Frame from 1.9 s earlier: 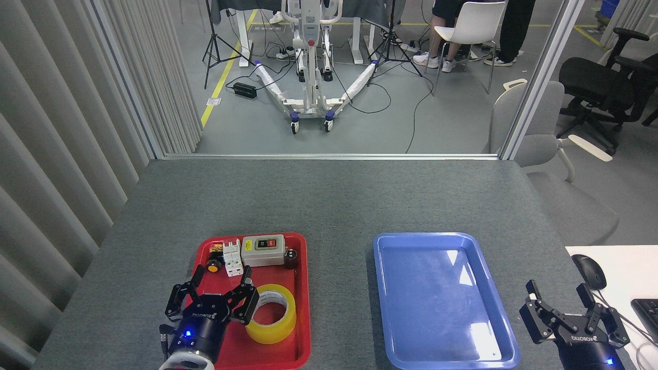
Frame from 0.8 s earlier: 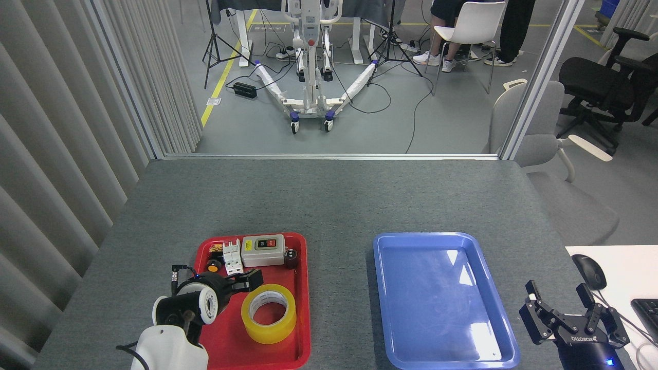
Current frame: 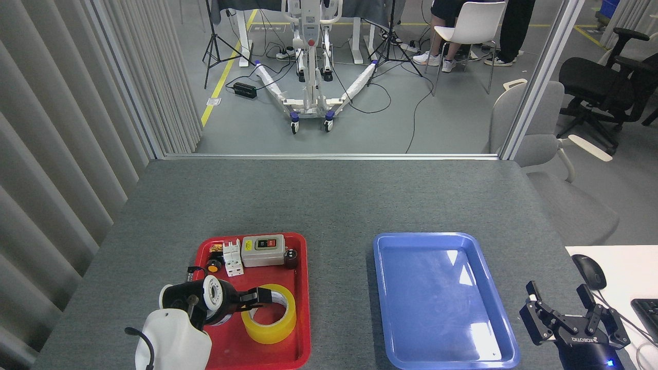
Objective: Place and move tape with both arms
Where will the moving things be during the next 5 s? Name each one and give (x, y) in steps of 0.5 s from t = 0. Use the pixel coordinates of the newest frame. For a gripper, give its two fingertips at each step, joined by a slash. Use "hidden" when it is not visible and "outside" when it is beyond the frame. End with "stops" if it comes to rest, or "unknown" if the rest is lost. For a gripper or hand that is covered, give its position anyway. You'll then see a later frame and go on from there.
yellow tape roll: (269, 313) (269, 313) (270, 313) (269, 313) (258, 310) (261, 286) (289, 279) (321, 319) (332, 346) (327, 344) (323, 343)
robot's left gripper: (222, 309)/(263, 299) (225, 320)/(265, 311) (227, 313)/(266, 304) (212, 319)/(251, 310) (226, 314)/(239, 311) (244, 298)/(244, 298) (294, 267)/(294, 267) (347, 340)/(347, 340) (351, 352)/(351, 352) (345, 350)/(345, 350) (342, 348)/(342, 348)
robot's right gripper: (578, 285)/(531, 283) (578, 285)/(531, 283) (578, 285)/(530, 283) (576, 285)/(529, 284) (576, 284)/(529, 283) (575, 278)/(528, 276) (574, 266)/(527, 265) (529, 255)/(496, 263) (465, 304)/(449, 331) (410, 300)/(395, 339) (364, 305)/(348, 339)

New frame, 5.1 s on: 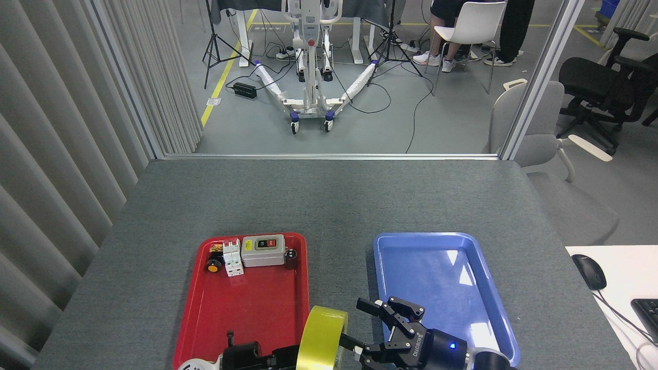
yellow tape roll: (322, 342) (319, 341) (316, 343) (314, 343) (337, 338) (437, 303) (486, 275) (461, 279) (449, 282) (439, 283) (437, 281)
robot's left gripper: (341, 347)/(341, 347) (339, 346)/(339, 346) (335, 346)/(335, 346) (320, 344)/(320, 338) (313, 336)/(313, 331) (295, 312)/(298, 303) (210, 250)/(252, 255) (209, 251)/(254, 254) (207, 255)/(252, 258) (205, 256)/(250, 259) (205, 250)/(250, 253)
robot's right gripper: (356, 304)/(341, 336) (331, 311)/(322, 330) (328, 315)/(322, 329) (328, 317)/(322, 331) (343, 315)/(338, 328) (467, 281)/(458, 287) (513, 277)/(503, 275) (483, 289)/(474, 287) (475, 290)/(464, 286) (467, 289)/(454, 284) (465, 289)/(451, 283)

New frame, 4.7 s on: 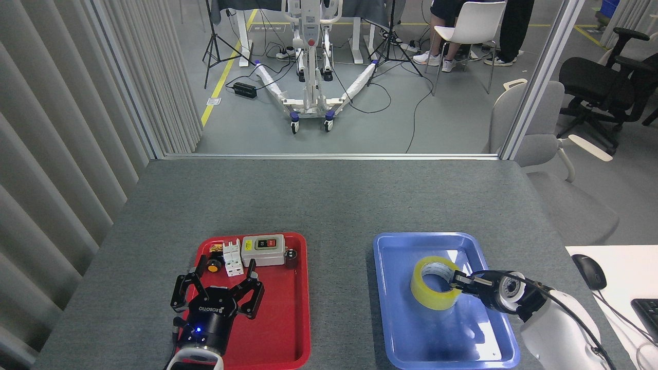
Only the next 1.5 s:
robot's right gripper: (465, 289)/(451, 283) (467, 280)/(451, 274) (527, 266)/(493, 263) (579, 271)/(529, 273)

